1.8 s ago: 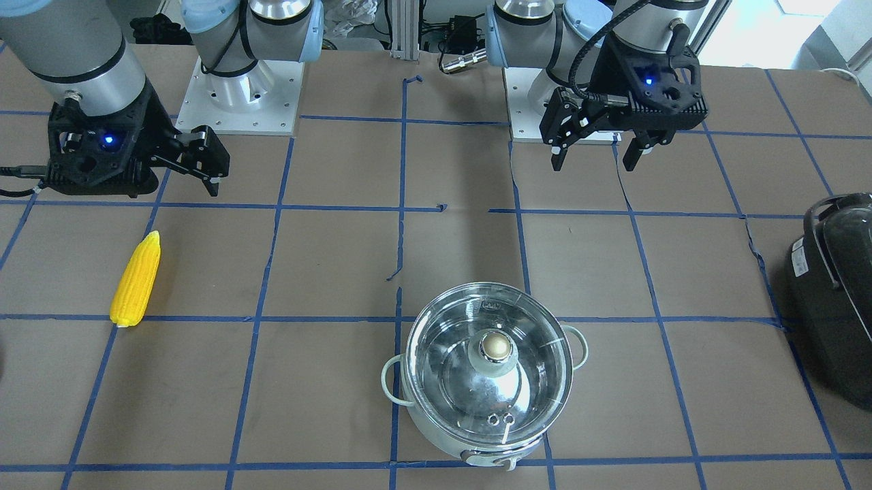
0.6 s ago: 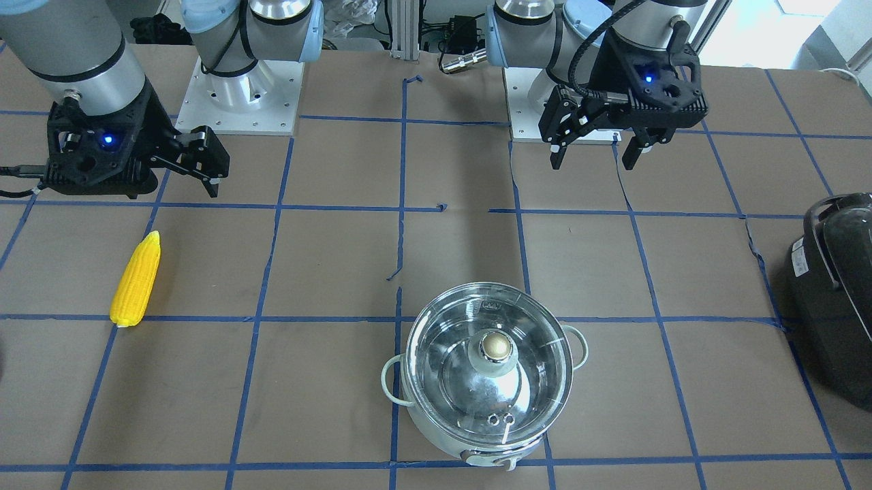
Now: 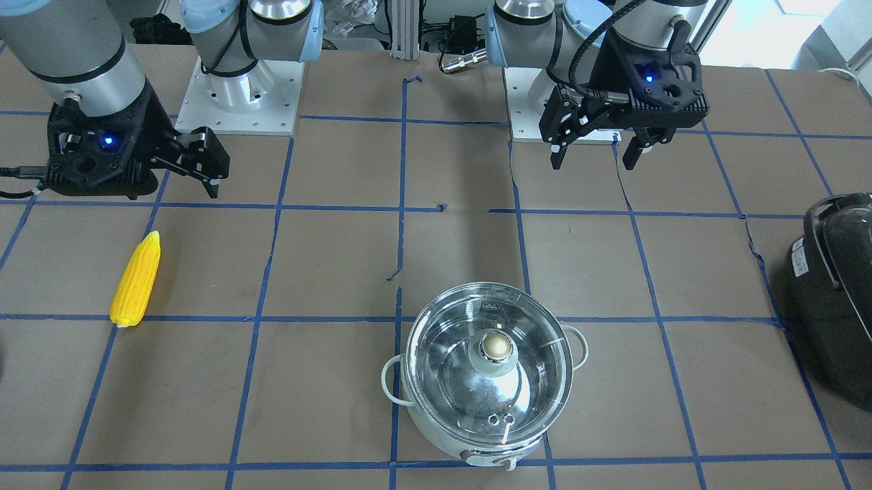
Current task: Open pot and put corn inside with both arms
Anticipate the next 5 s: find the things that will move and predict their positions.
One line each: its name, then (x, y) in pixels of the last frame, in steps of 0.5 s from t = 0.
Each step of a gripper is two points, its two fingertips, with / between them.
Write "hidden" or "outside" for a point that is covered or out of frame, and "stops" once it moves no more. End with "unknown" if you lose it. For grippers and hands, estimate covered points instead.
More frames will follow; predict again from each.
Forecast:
robot's left gripper: (621, 168)/(555, 167) (621, 168)/(555, 167) (622, 168)/(556, 167) (622, 167)/(557, 167) (622, 167)/(556, 166) (623, 169)/(557, 170) (621, 180)/(556, 181) (606, 226)/(539, 227) (574, 287)/(506, 289) (537, 338)/(472, 339) (523, 356)/(460, 356)

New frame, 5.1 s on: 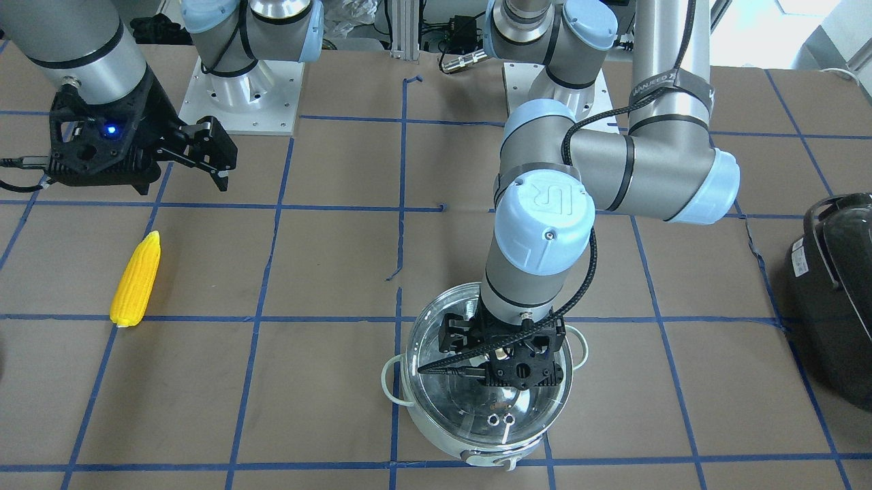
glass pot lid: (489, 362) (487, 361) (524, 313) (567, 260) (606, 222) (641, 204) (669, 189) stops
yellow corn cob: (135, 279) (135, 279) (135, 279) (135, 279) (135, 279) (135, 279) (135, 279) (134, 279) (123, 285) (111, 291) (175, 313)
robot's left gripper: (519, 357)/(458, 357) (504, 353)/(470, 353) (517, 335)/(481, 335) (581, 240)/(542, 239) (666, 191)/(628, 189) (694, 177)/(657, 175) stops
robot's right gripper: (223, 185)/(151, 188) (223, 185)/(150, 188) (220, 190)/(148, 192) (180, 205)/(108, 203) (138, 227)/(73, 218) (130, 241)/(72, 230) (135, 258)/(82, 249) (147, 278)/(98, 270) (150, 288)/(108, 280) (130, 293)/(106, 288) (149, 310)/(119, 303)

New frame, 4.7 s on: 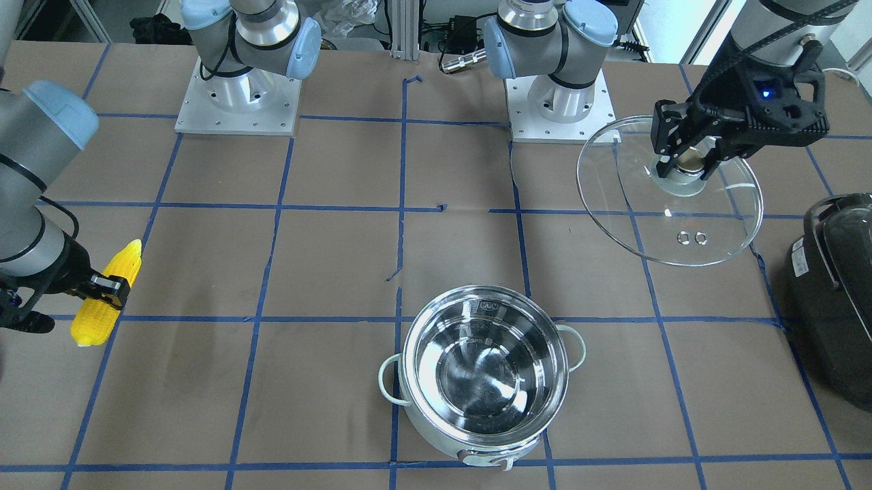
glass pot lid: (669, 189) (669, 189) (669, 189) (669, 189) (669, 189) (681, 199) (695, 210) (700, 235) (687, 283) (675, 331) (669, 341)
yellow corn cob: (106, 294) (223, 327) (340, 360) (427, 372) (483, 366) (490, 368) (487, 373) stops
robot's left gripper: (696, 177)/(660, 175) (696, 177)/(660, 175) (696, 176)/(660, 175) (697, 176)/(661, 174) (696, 176)/(661, 174) (697, 175)/(661, 174) (698, 177)/(662, 175) (740, 235)/(707, 233) (726, 323)/(696, 315) (691, 339)/(665, 329) (692, 344)/(660, 332)
robot's right gripper: (122, 302)/(96, 296) (195, 318)/(167, 313) (343, 355)/(317, 354) (459, 362)/(435, 364) (497, 358)/(474, 361) (519, 357)/(460, 365) (472, 350)/(404, 358) (292, 298)/(217, 297) (237, 231)/(170, 223) (239, 222)/(174, 214) (240, 219)/(174, 212)

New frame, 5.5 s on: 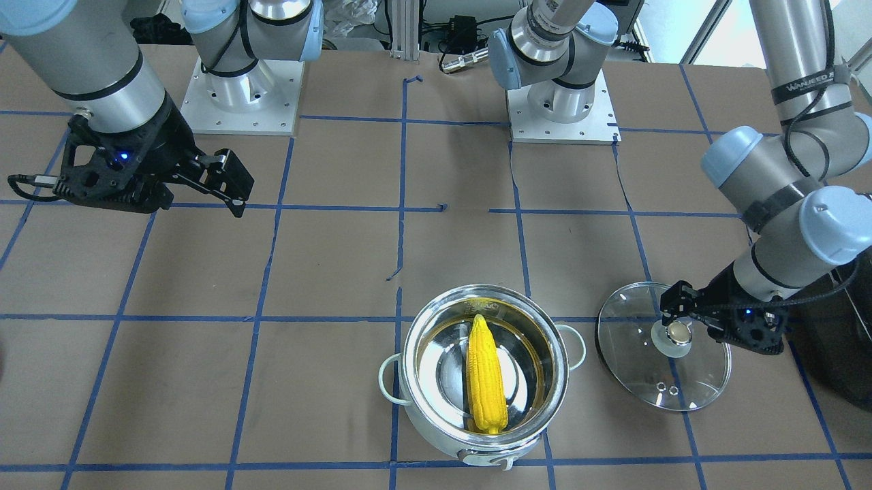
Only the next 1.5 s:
robot's left gripper: (721, 320)/(669, 308) (716, 237)/(651, 237) (657, 182)/(586, 186) (619, 181)/(550, 174)

